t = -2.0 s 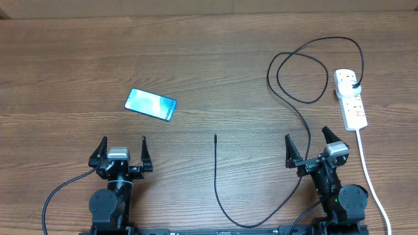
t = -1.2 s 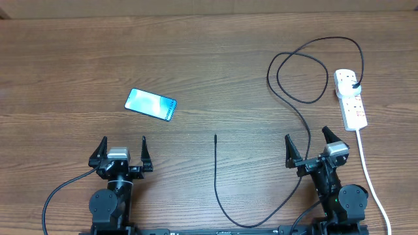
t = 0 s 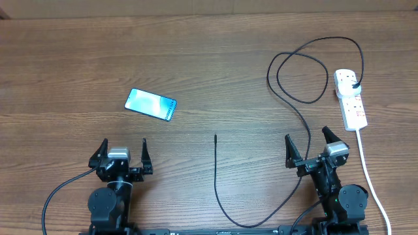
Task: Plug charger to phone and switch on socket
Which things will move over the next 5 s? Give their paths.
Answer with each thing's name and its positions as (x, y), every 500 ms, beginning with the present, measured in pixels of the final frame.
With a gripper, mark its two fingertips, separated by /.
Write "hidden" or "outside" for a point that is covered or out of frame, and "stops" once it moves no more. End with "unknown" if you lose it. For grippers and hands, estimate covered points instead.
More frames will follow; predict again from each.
robot's left gripper: (108, 141)/(144, 141) (103, 129)/(140, 130) (105, 103)/(143, 104) (120, 112)/(152, 102) (121, 116)/(147, 96) (120, 114)/(143, 88) (139, 118)/(155, 91) (141, 117)/(156, 91) (142, 117)/(156, 92) (143, 117)/(154, 92) (145, 123)/(155, 98)

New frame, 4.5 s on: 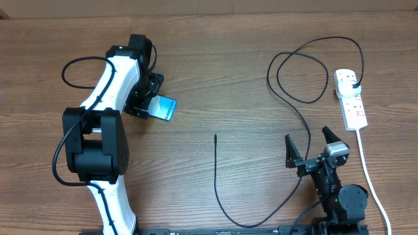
robot's left gripper: (144, 118)/(155, 93) (145, 123)/(155, 98) (145, 120)/(156, 94) (145, 121)/(156, 96) (146, 117)/(156, 92) (146, 120)/(155, 95) (146, 123)/(155, 97) (145, 125)/(155, 100) stops

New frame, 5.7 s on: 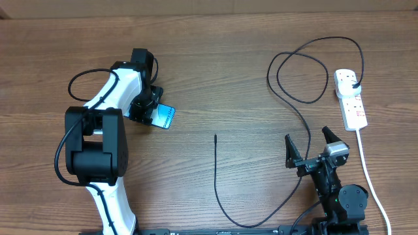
smartphone with blue screen: (150, 112) (150, 112) (150, 112) (152, 112) (157, 104) (172, 99) (182, 96) (188, 95) (195, 93) (203, 91) (205, 90)
robot's left gripper: (147, 123)/(155, 104) (147, 123)/(155, 104) (147, 123)/(155, 104) (149, 124)/(157, 106) (155, 115)/(163, 95) (175, 111)/(182, 90) (188, 108)/(194, 86) (192, 107)/(198, 84) (196, 104)/(202, 80) (202, 101)/(206, 75) (204, 99)/(207, 73)

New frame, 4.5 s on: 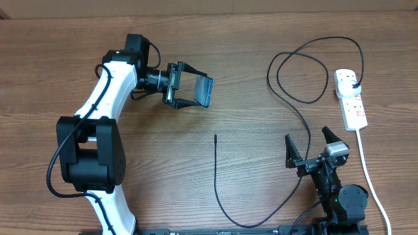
smartphone with blue screen: (202, 91) (205, 90) (206, 90) (206, 90) (206, 90) (206, 90) (206, 90) (203, 91) (192, 101) (181, 111) (180, 112)
robot's left gripper: (202, 101)/(206, 76) (204, 99)/(207, 73) (204, 99)/(207, 73) (204, 98)/(207, 73) (204, 98)/(207, 73) (204, 98)/(207, 73) (204, 98)/(207, 73) (203, 100)/(207, 74) (192, 112)/(200, 90) (178, 125)/(191, 106) (177, 124)/(189, 105)

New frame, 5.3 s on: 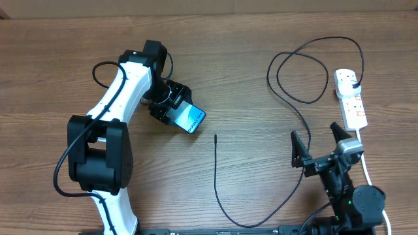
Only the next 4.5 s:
smartphone with blue screen: (180, 112) (181, 106) (181, 106) (181, 106) (187, 106) (195, 106) (201, 106) (208, 108) (213, 109) (215, 109)
robot's left gripper: (177, 123)/(190, 105) (176, 116)/(190, 98) (176, 116)/(190, 98) (177, 117)/(189, 97) (186, 119)/(195, 99) (197, 118)/(203, 97) (205, 118)/(211, 96) (212, 119)/(219, 98) (217, 120)/(224, 99) (218, 120)/(225, 99)
robot's right gripper: (295, 133)/(331, 124) (283, 107)/(316, 98) (253, 88)/(269, 86) (244, 87)/(255, 100) (219, 97)/(235, 108) (209, 103)/(227, 113) (209, 104)/(224, 113) (214, 106)/(225, 112) (218, 107)/(226, 111) (221, 108)/(225, 110)

